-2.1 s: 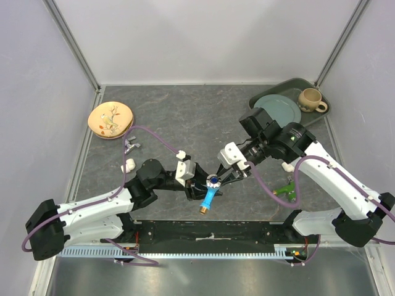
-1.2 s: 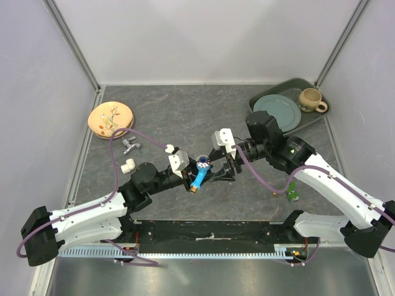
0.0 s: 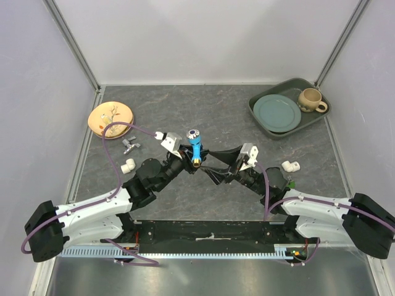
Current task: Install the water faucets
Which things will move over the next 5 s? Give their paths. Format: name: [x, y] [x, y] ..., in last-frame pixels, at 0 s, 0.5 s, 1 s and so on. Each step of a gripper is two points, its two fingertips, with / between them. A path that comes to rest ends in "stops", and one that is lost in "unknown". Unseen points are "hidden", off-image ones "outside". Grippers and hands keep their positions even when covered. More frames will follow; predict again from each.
blue faucet with black fitting: [195, 147] [195, 144] [199, 145] [202, 145] [206, 142] [208, 139] [206, 141] [205, 142] [203, 143] [200, 143] [196, 144]
robot's left gripper: [204, 146]/[208, 149] [205, 143]/[209, 146] [209, 145]/[213, 148] [212, 146]/[216, 149] [209, 145]/[220, 154] [193, 151]/[206, 161] [180, 122]/[198, 128] [191, 122]/[209, 127] [198, 129]/[211, 133] [198, 131]/[206, 134] [197, 130]/[203, 136]
robot's right gripper: [201, 166]/[209, 152] [202, 163]/[212, 150] [201, 161]/[211, 148] [203, 155]/[207, 150] [206, 152]/[211, 147] [210, 150]/[216, 145] [211, 151]/[217, 147] [210, 152]/[215, 147] [209, 151]/[214, 147] [207, 152]/[212, 148] [205, 154]/[208, 149]

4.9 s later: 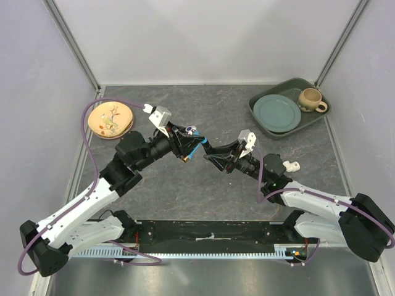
blue faucet with black fitting: [196, 144] [194, 143] [189, 141] [186, 139] [189, 140] [192, 141] stops
robot's left gripper: [197, 130]/[203, 135] [196, 130]/[201, 138] [188, 129]/[195, 133] [180, 128]/[186, 130] [185, 130]/[190, 131] [189, 130]/[193, 131] [193, 132]/[196, 133] [196, 131]/[198, 134] [197, 133]/[199, 139] [197, 134]/[199, 141] [194, 132]/[197, 137]
robot's right gripper: [205, 154]/[208, 149] [206, 154]/[205, 150] [206, 153]/[206, 141] [207, 148]/[216, 131] [200, 148]/[211, 133] [200, 148]/[208, 136] [202, 143]/[206, 137] [204, 143]/[207, 138] [204, 146]/[204, 142] [205, 146]/[206, 140] [200, 151]/[209, 133]

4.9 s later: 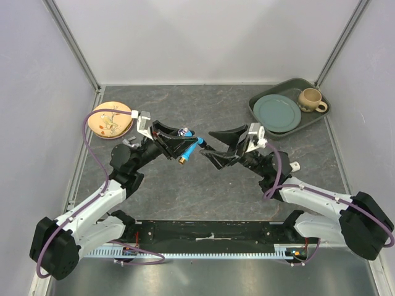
blue faucet with black fitting: [193, 144] [193, 143] [195, 143] [197, 142] [197, 143] [197, 144] [196, 144] [194, 144] [193, 143] [190, 147] [190, 152]
robot's left gripper: [194, 132]/[197, 137] [194, 132]/[197, 137] [195, 132]/[197, 137] [195, 127]/[201, 134] [189, 137]/[200, 141] [182, 135]/[192, 136] [181, 140]/[189, 140] [185, 158]/[192, 159] [188, 158]/[189, 158] [193, 142]/[194, 142] [204, 137]/[205, 138]
robot's right gripper: [202, 149]/[210, 132] [199, 147]/[211, 132] [201, 144]/[205, 138] [206, 143]/[211, 137] [207, 145]/[212, 139] [206, 146]/[211, 141] [206, 147]/[210, 142] [204, 146]/[209, 141] [204, 148]/[208, 142] [197, 160]/[200, 153] [192, 168]/[193, 161]

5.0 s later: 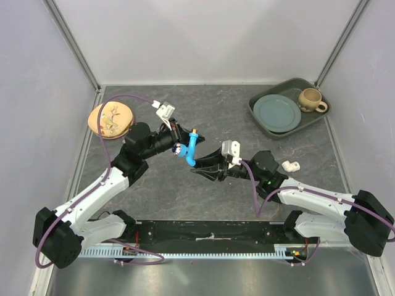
blue faucet with black fitting: [189, 152] [190, 155] [192, 165] [192, 154] [195, 142] [197, 141] [197, 148] [198, 154] [200, 156] [204, 150] [203, 148]
robot's left gripper: [203, 137]/[204, 138] [206, 137]/[207, 140] [207, 128]/[212, 135] [198, 130]/[205, 137] [183, 153]/[191, 159] [191, 155]/[194, 156] [197, 135]/[200, 136] [211, 135]/[212, 138] [208, 145]/[208, 149] [210, 161]/[212, 166] [200, 159]/[204, 166]
robot's right gripper: [192, 167]/[193, 160] [192, 170]/[193, 162] [194, 166]/[196, 159] [198, 161]/[201, 155] [206, 148]/[210, 143] [206, 149]/[209, 143] [202, 164]/[203, 157] [201, 169]/[202, 162] [204, 163]/[206, 157] [210, 154]/[214, 150] [212, 148]/[216, 143]

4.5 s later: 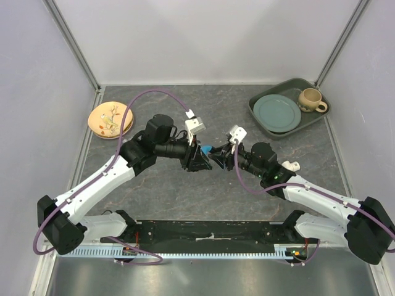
blue faucet with black fitting: [204, 150] [203, 147] [202, 145] [201, 142] [203, 143] [201, 146] [200, 145] [197, 141] [187, 139] [179, 140] [175, 142]
robot's left gripper: [209, 160]/[212, 167] [199, 161]/[203, 167] [194, 159]/[200, 163] [193, 146]/[200, 148] [184, 144]/[198, 147] [193, 150]/[205, 143] [201, 145]/[205, 140] [195, 134]/[200, 134] [182, 126]/[188, 127] [172, 129]/[179, 129] [168, 131]/[176, 132]
robot's right gripper: [210, 154]/[214, 149] [212, 147]/[216, 143] [211, 149]/[215, 143] [210, 150]/[213, 144] [214, 150]/[218, 144] [212, 152]/[215, 147] [210, 153]/[214, 148] [201, 155]/[203, 150] [192, 164]/[198, 152] [185, 157]/[194, 144] [173, 155]/[182, 142]

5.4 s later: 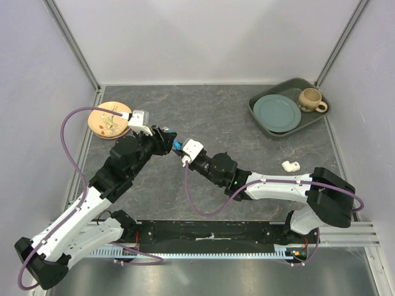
blue faucet with black fitting: [174, 142] [177, 144] [178, 146] [185, 144] [195, 139] [204, 137] [208, 137] stops
robot's left gripper: [166, 132]/[175, 132] [169, 129]/[177, 132] [177, 130]/[183, 136] [153, 123]/[169, 130] [121, 131]/[140, 129] [117, 132]/[136, 131] [115, 133]/[134, 131] [115, 133]/[135, 131] [120, 132]/[142, 129] [118, 134]/[141, 130] [108, 141]/[130, 138]
robot's right gripper: [175, 147]/[178, 143] [176, 147]/[179, 142] [178, 156]/[179, 150] [185, 154]/[186, 149] [199, 145]/[203, 141] [216, 134]/[219, 131] [212, 140]/[215, 137] [205, 143]/[219, 131] [242, 117]/[263, 117] [306, 120]/[331, 131] [317, 144]/[343, 155]

